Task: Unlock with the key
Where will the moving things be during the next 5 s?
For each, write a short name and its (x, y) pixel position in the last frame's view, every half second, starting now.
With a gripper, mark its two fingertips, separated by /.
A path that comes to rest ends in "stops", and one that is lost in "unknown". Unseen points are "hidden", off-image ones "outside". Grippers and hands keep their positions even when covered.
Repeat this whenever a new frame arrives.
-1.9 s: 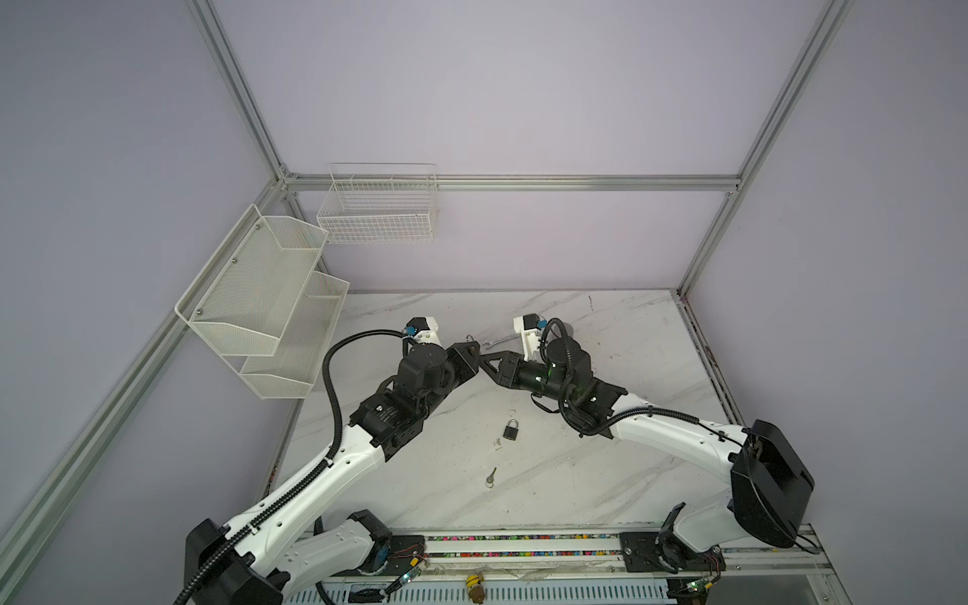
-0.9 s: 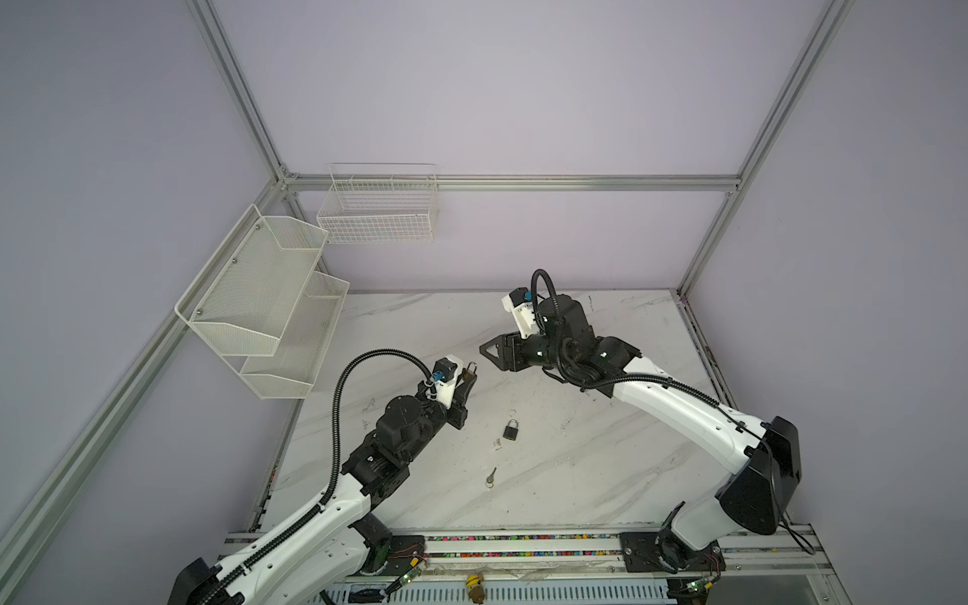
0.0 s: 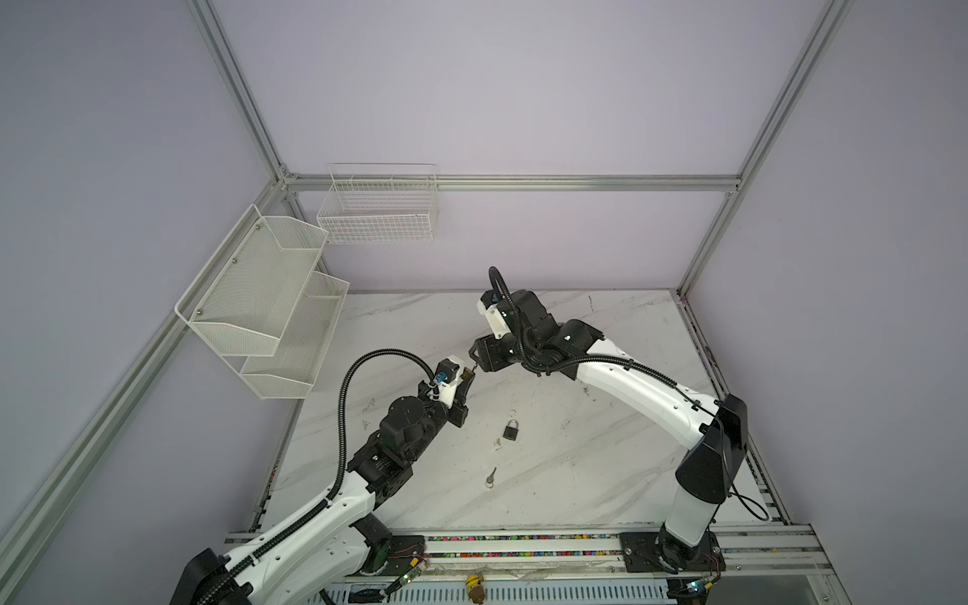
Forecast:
brass padlock: (470, 374) (471, 373) (468, 381) (461, 393) hidden hidden hidden (452, 430) stops
robot's left gripper: (464, 369)/(473, 374) (464, 369)/(472, 374) (458, 373)/(467, 377) (448, 400)/(457, 400) (447, 419)/(455, 418) (447, 428)/(455, 428) (445, 428)/(457, 428) (438, 417)/(465, 414) (420, 401)/(458, 392) (413, 404)/(451, 390) (418, 412)/(453, 392)
robot's right gripper: (469, 355)/(488, 347) (474, 360)/(493, 351) (486, 366)/(508, 356) (500, 375)/(523, 367) (503, 404)/(526, 400) (500, 418)/(523, 415) (497, 422)/(520, 419) (494, 431)/(517, 427) (483, 461)/(507, 453) (477, 475)/(502, 467) (483, 482)/(511, 472)

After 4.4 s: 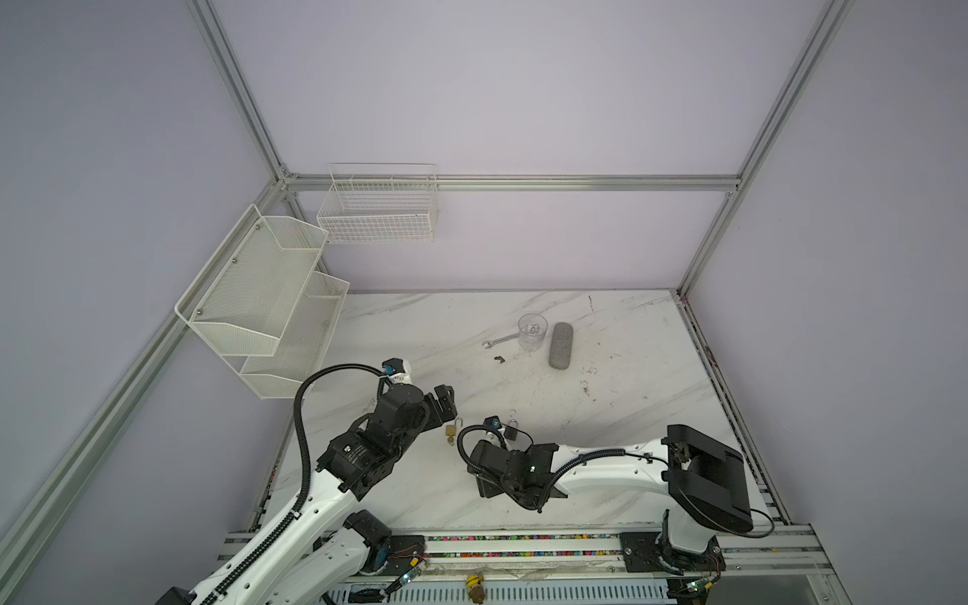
small dark key with ring: hidden hidden hidden hidden (498, 467) hidden hidden (503, 438) (506, 398) (503, 376) (502, 369)
robot's left gripper: (414, 403)/(452, 390) (416, 410)/(452, 392) (434, 406)/(467, 384) (446, 401)/(479, 380) (446, 399)/(479, 377) (446, 395)/(479, 374) (448, 394)/(481, 373) (441, 387)/(474, 367) (455, 382)/(483, 374) (482, 375)/(500, 368) (492, 373)/(503, 368)
robot's right gripper: (478, 474)/(503, 466) (481, 481)/(507, 471) (502, 476)/(531, 465) (499, 462)/(524, 453) (506, 459)/(515, 456) (507, 458)/(511, 456) (506, 456)/(507, 455) (509, 428)/(511, 428) (516, 385)/(517, 386) (509, 370)/(510, 370) (505, 365)/(505, 365)

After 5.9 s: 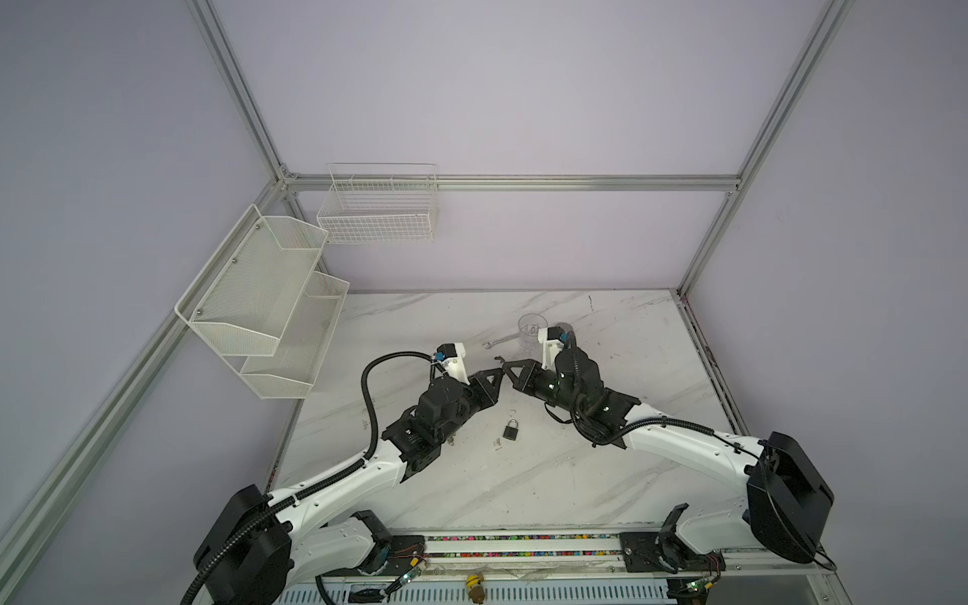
small dark key with ring: (502, 368) (499, 369) (491, 373) (497, 374) (507, 374) (508, 372) (510, 371) (509, 369) (512, 360) (515, 347) (513, 349)
robot's left gripper: (499, 372)/(503, 371) (499, 372)/(500, 372) (486, 376)/(487, 376) (496, 369)/(497, 370) (503, 373)/(504, 373) (507, 370)/(507, 370) (508, 369)/(509, 369) (507, 367)/(508, 368) (501, 351)/(511, 356) (502, 342)/(511, 342) (506, 339)/(511, 338)
robot's right gripper: (504, 365)/(505, 366) (504, 365)/(505, 366) (514, 355)/(523, 358) (520, 376)/(526, 372) (511, 377)/(514, 372) (510, 376)/(513, 372) (511, 375)/(511, 374) (510, 373)/(511, 373) (513, 366)/(514, 366) (518, 351)/(518, 351) (515, 355)/(515, 355)

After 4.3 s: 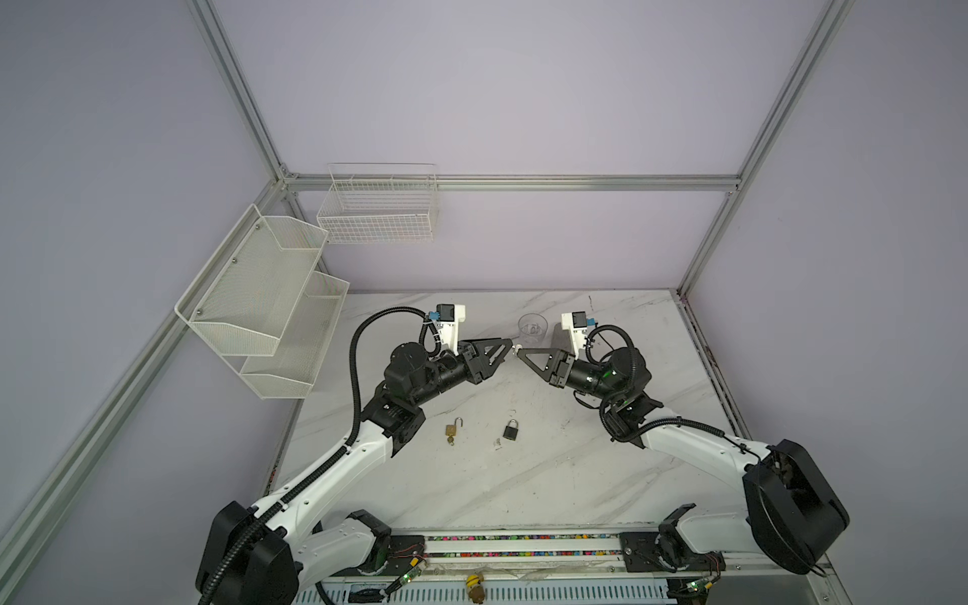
small dark key with ring: (516, 346) (513, 348) (513, 350) (512, 353) (509, 361) (515, 364) (517, 363) (517, 362) (520, 360) (538, 362) (550, 371)
robot's left gripper: (501, 341)/(511, 342) (503, 338)/(509, 337) (508, 338)/(510, 338) (510, 340)/(511, 340) (509, 357)/(509, 357) (516, 358)/(517, 358) (518, 358)/(519, 358) (517, 356)/(518, 356) (507, 348)/(519, 352) (490, 353)/(510, 355) (494, 415)/(519, 419)
robot's right gripper: (519, 354)/(519, 354) (514, 354)/(515, 354) (515, 356)/(515, 356) (514, 357)/(514, 358) (522, 359)/(524, 359) (518, 371)/(520, 368) (514, 374)/(515, 372) (514, 374)/(515, 373) (518, 370)/(519, 370) (539, 366)/(540, 366) (550, 377)/(551, 378)

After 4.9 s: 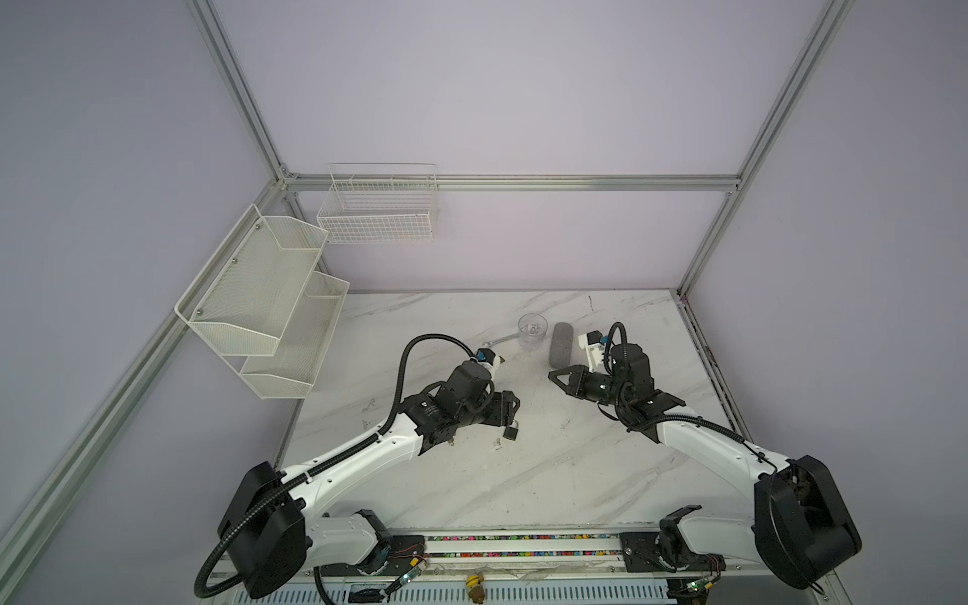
small dark key with ring: (549, 371) (554, 372) (557, 372) (557, 372) (557, 372) (557, 372) (558, 373) (561, 372) (545, 383) (519, 392) (506, 389)
robot's left gripper: (494, 400)/(519, 403) (505, 428)/(530, 436) (502, 430)/(525, 437) (504, 431)/(524, 436) (506, 430)/(522, 435) (506, 430)/(519, 433) (506, 430)/(517, 432) (504, 406)/(515, 406) (492, 377)/(503, 373) (489, 366)/(498, 359) (488, 365)/(497, 359)
robot's right gripper: (550, 375)/(551, 376) (556, 376)/(557, 377) (559, 376)/(560, 377) (559, 377)/(560, 377) (558, 377)/(559, 378) (558, 378)/(559, 378) (558, 378)/(559, 379) (564, 376)/(565, 376) (546, 389)/(547, 390) (519, 404)/(520, 404) (504, 394)/(505, 394)

